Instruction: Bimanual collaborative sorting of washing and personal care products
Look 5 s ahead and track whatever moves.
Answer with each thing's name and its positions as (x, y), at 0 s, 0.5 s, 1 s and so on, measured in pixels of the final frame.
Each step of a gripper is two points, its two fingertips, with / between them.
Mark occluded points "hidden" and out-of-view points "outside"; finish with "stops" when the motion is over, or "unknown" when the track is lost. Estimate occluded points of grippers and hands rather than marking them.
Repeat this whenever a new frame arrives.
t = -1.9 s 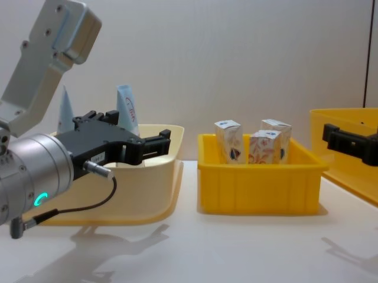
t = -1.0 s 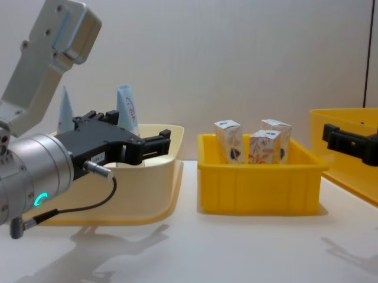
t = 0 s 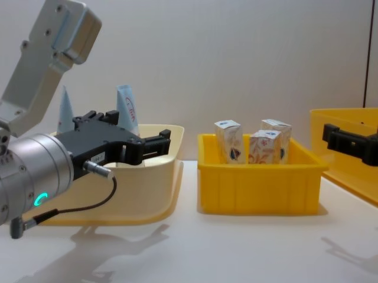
blue and white facial cleanser tube: (129, 140) (129, 140) (129, 140) (129, 140) (129, 140) (129, 140) (132, 139) (132, 121) (147, 91) (166, 59) (197, 56)
left gripper: (113, 119)/(166, 141) (108, 119)/(159, 135) (102, 119)/(152, 129) (99, 120)/(147, 125) (104, 125)/(148, 130) (111, 127)/(149, 131) (121, 129)/(144, 131) (122, 112)/(141, 114) (139, 81)/(156, 81) (159, 48)/(175, 45) (192, 42)/(206, 39)

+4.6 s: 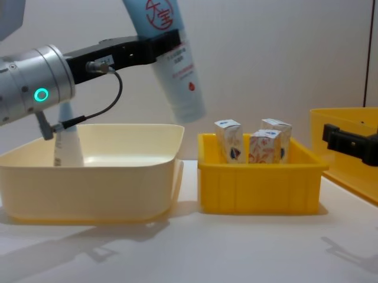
blue and white facial cleanser tube: (169, 53) (203, 56) (237, 60) (245, 65) (247, 66) (247, 67) (247, 67) (247, 66) (247, 66) (245, 65) (275, 57)
left gripper: (164, 41)/(178, 38) (199, 42)/(213, 39) (234, 44)/(247, 40) (243, 47)/(255, 43) (245, 47)/(257, 44) (246, 48)/(258, 44) (246, 48)/(258, 44) (246, 48)/(258, 44) (245, 48)/(259, 44) (240, 49)/(264, 42) (237, 50)/(267, 41)
right gripper: (326, 133)/(377, 124) (326, 133)/(377, 124) (325, 133)/(377, 124) (324, 134)/(373, 127) (309, 126)/(353, 120) (282, 117)/(322, 108) (265, 113)/(302, 101) (248, 108)/(283, 95) (241, 105)/(267, 94) (238, 104)/(257, 95) (267, 95)/(284, 88)

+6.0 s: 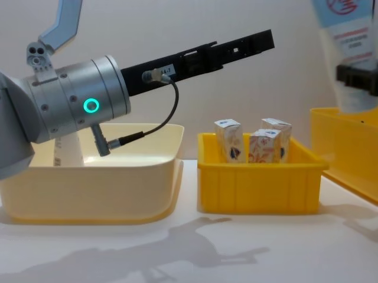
left gripper: (232, 52)/(272, 39) (232, 52)/(272, 39) (232, 52)/(272, 39) (232, 52)/(272, 39) (232, 52)/(272, 39) (232, 52)/(272, 39) (225, 60)/(268, 50) (218, 70)/(262, 64) (194, 94)/(240, 96) (165, 111)/(213, 123) (134, 119)/(184, 137)
right gripper: (338, 73)/(356, 68) outside outside outside outside outside outside outside (373, 92)/(377, 88) (346, 116)/(377, 109) (329, 130)/(377, 122)

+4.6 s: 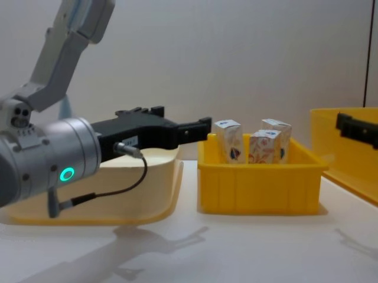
left gripper: (159, 114)/(207, 128) (128, 120)/(178, 140) (117, 119)/(170, 141) (113, 119)/(166, 141) stops
right gripper: (339, 121)/(377, 114) (326, 133)/(377, 124) (325, 131)/(377, 123) (313, 125)/(367, 118) (282, 118)/(333, 111) (262, 123)/(310, 117) (247, 130)/(293, 125) (238, 139)/(283, 134) (238, 147)/(278, 142) (241, 151)/(272, 147) (245, 148)/(269, 144)

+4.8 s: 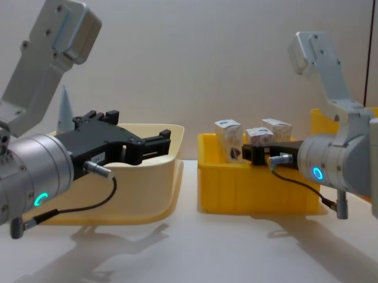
soap box with red floral pattern: (260, 160) (263, 154) (272, 132) (296, 77) (350, 27) hidden hidden hidden hidden hidden hidden
right gripper: (244, 152)/(268, 148) (247, 142)/(271, 139) (255, 116)/(281, 113) (280, 57)/(310, 55) outside outside outside outside outside outside outside

